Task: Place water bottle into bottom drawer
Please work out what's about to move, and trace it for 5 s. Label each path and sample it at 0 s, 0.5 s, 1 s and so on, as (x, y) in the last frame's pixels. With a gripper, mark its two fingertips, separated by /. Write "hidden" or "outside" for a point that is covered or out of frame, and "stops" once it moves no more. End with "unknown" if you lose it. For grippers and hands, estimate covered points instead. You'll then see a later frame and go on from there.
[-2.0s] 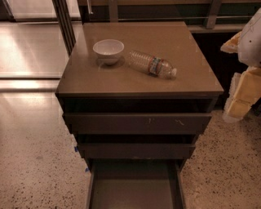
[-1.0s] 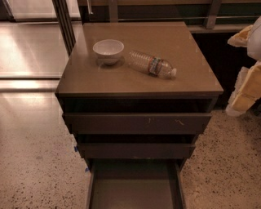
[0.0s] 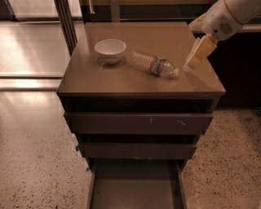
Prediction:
clear plastic water bottle: (152, 65) (152, 65) (151, 63) (151, 60) (152, 58) (152, 58) (156, 60) (163, 66) (171, 72) (176, 82) (174, 102)
robot gripper with yellow fingers: (187, 69)/(190, 27) (160, 70)/(163, 38) (151, 75)/(154, 49) (148, 77)/(151, 56) (147, 75)/(151, 58) (149, 74)/(152, 59) (153, 73)/(156, 58) (158, 79)/(164, 64) (164, 85)/(171, 69) (168, 95)/(175, 79) (165, 113)/(173, 99)

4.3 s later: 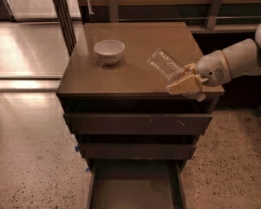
clear plastic water bottle: (176, 76) (175, 95) (173, 115) (171, 133) (170, 146) (169, 156) (168, 159) (168, 176) (166, 187) (163, 190) (159, 188)
robot gripper with yellow fingers: (168, 89)/(176, 73) (166, 107)/(174, 92) (163, 125)/(172, 112) (161, 141)/(169, 129) (160, 152)/(168, 143) (160, 161)/(167, 154) (159, 163)/(166, 156) (158, 179)/(165, 173) (157, 190)/(164, 185) (155, 192)/(161, 187) (152, 189)/(157, 185)

